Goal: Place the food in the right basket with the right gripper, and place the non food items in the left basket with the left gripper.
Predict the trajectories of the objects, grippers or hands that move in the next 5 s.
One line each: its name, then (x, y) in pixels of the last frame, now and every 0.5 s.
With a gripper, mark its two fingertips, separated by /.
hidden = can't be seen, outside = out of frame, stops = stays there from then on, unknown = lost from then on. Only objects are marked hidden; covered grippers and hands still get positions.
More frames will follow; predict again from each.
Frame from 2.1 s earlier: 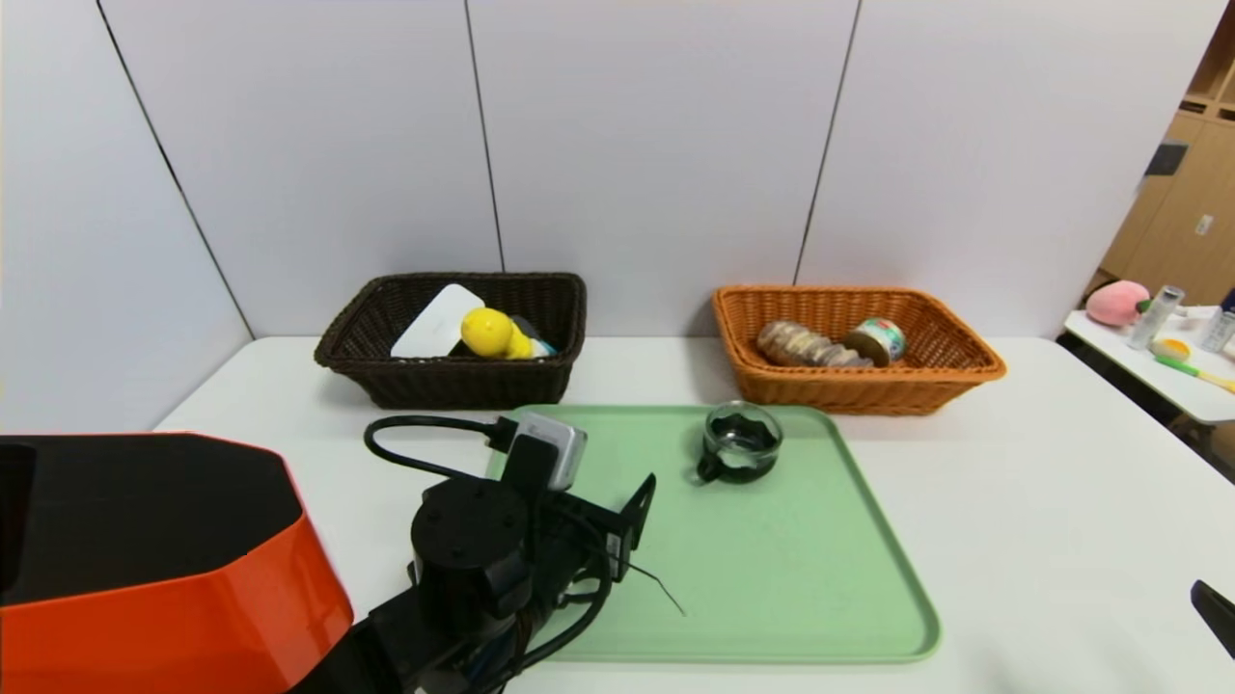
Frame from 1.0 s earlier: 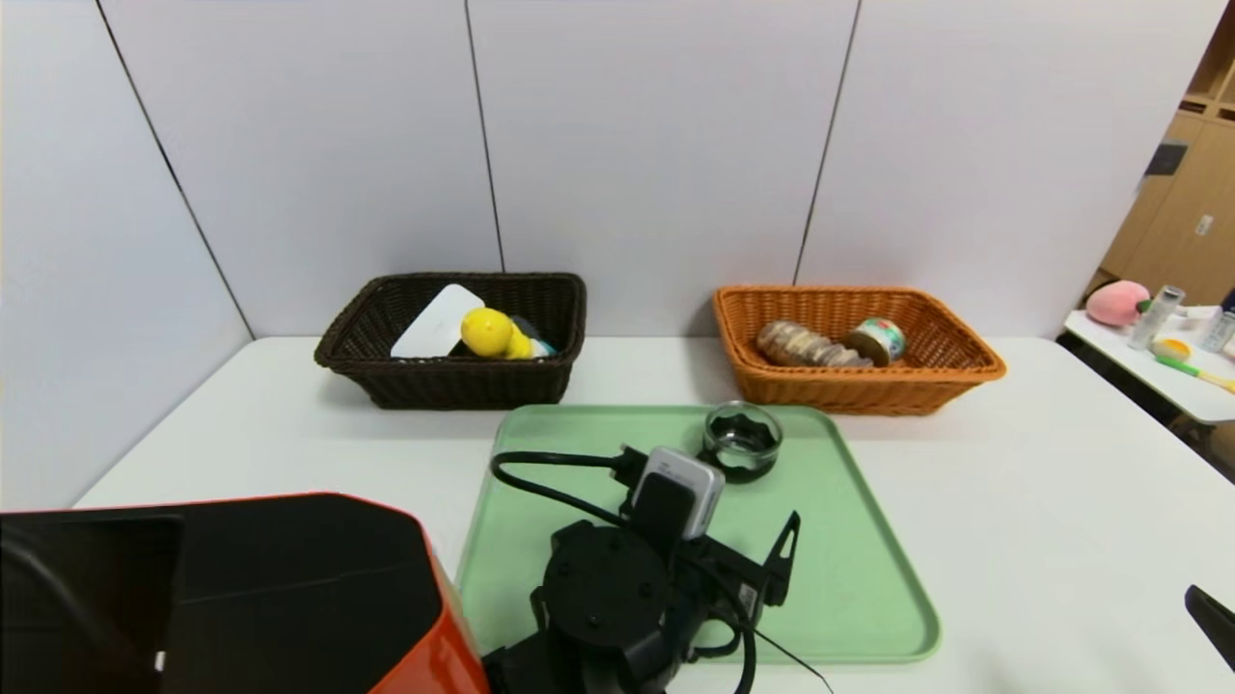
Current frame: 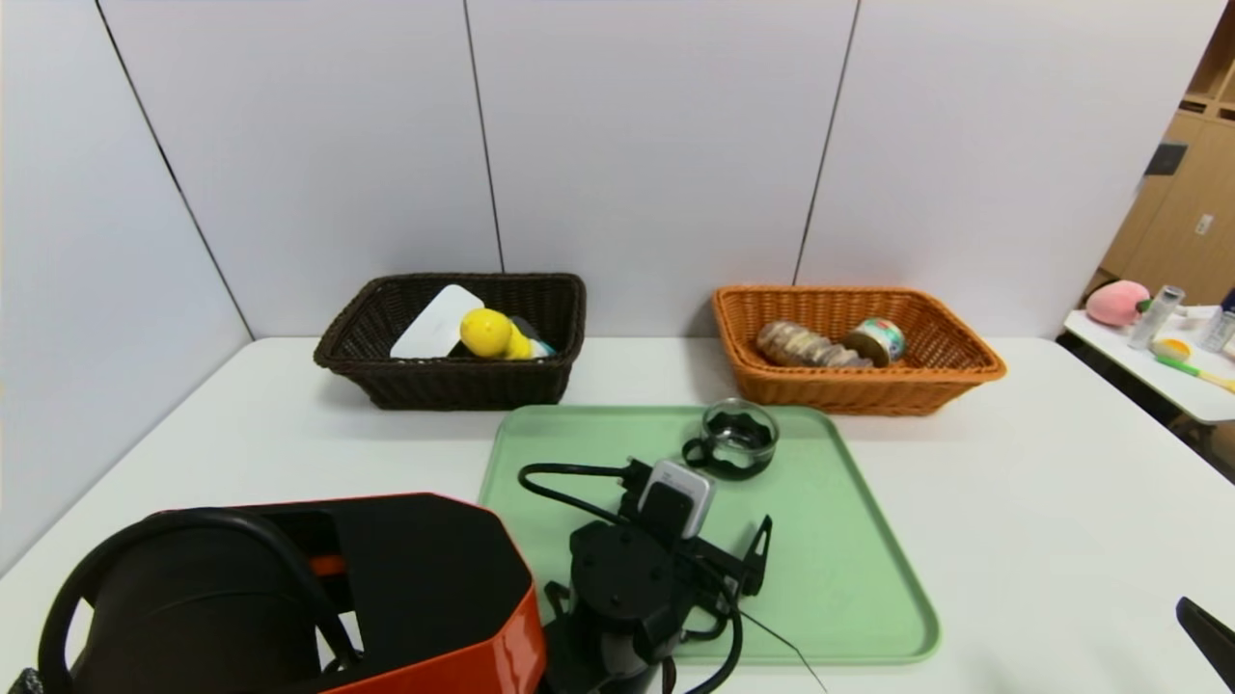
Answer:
glass cup with black holder: (737, 440) (737, 440) (737, 440) (737, 440) (737, 440) (737, 440) (739, 440) (739, 440) (739, 440) (738, 438) (729, 380)
robot's left gripper: (676, 488)/(764, 538) (670, 475)/(756, 523) (685, 456)/(770, 500) (698, 443)/(781, 491) (696, 423)/(779, 466) (703, 425)/(784, 471) (711, 428)/(791, 475) (704, 425)/(782, 470) (712, 434)/(767, 466) (711, 427)/(767, 458) (701, 368)/(766, 399)
robot's right gripper: (1207, 620)/outside (1201, 628)/outside (1201, 628)/outside (1201, 630)/outside (1198, 633)/outside (1196, 636)/outside (1196, 637)/outside (1195, 638)/outside (1193, 639)/outside (1190, 643)/outside (1184, 649)/outside

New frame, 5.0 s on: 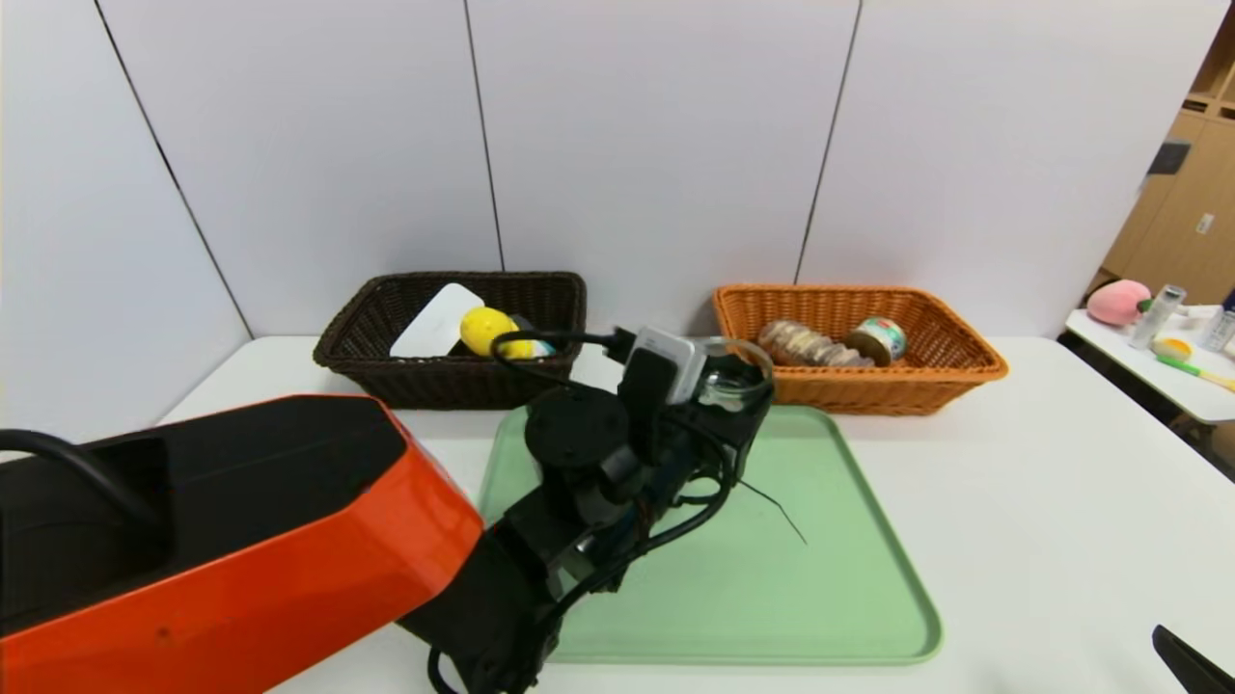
glass cup with black holder: (729, 380) (619, 302) (434, 285) (386, 309) (390, 325) (395, 343) stops
robot's left gripper: (701, 368)/(766, 399) (605, 284)/(668, 310) (396, 261)/(449, 279) (361, 289)/(412, 303) (365, 300)/(417, 315) (362, 288)/(425, 307) (321, 259)/(397, 276) (109, 286)/(227, 308) outside/(31, 599) outside outside
robot's right gripper: (1184, 649)/outside (1186, 646)/outside (1191, 647)/outside (1195, 647)/outside (1195, 648)/outside (1198, 645)/outside (1209, 629)/outside outside outside stops

